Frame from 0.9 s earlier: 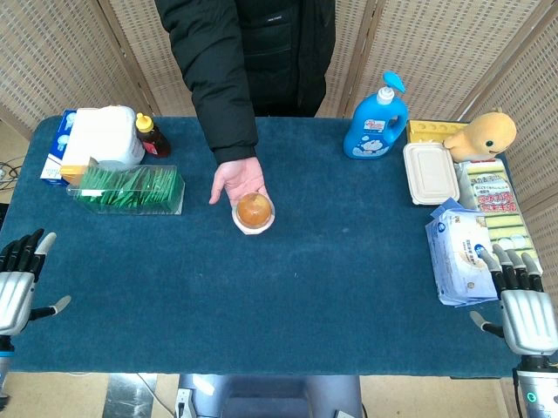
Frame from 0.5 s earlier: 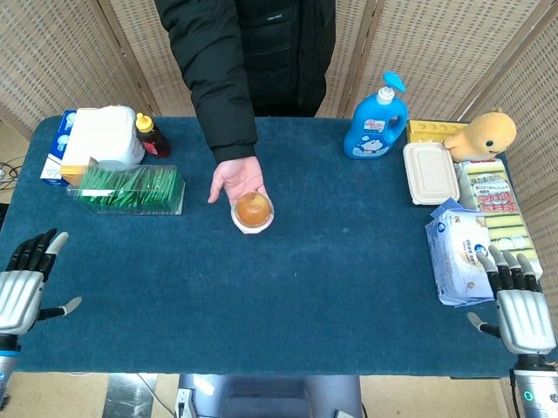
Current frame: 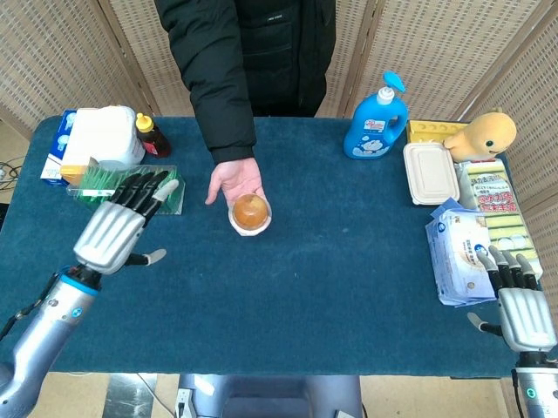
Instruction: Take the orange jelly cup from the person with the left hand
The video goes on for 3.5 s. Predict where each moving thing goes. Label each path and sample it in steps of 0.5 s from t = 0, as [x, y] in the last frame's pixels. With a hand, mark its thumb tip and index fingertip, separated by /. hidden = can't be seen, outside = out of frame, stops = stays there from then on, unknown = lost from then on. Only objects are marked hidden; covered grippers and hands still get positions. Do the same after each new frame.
orange jelly cup: [250, 214] [248, 215] [246, 213] [245, 213] [247, 223] [233, 245] [204, 247] [206, 248]
left robot hand: [165, 252]/[177, 181] [225, 246]/[246, 180] [245, 236]/[263, 185] [245, 231]/[256, 189] [248, 240]/[258, 199] [232, 264]/[242, 222] [206, 263]/[213, 224] [205, 261]/[216, 222]
right robot hand: [469, 314]/[478, 253] [474, 314]/[486, 253] [477, 313]/[489, 253] [477, 313]/[490, 253] [477, 314]/[489, 253] [474, 315]/[486, 254] stops
human hand: [208, 204]/[243, 227] [204, 203]/[239, 228] [202, 202]/[237, 228] [200, 203]/[237, 228] [201, 205]/[239, 229] [204, 206]/[247, 227] [209, 199]/[251, 218] [202, 192]/[246, 212]

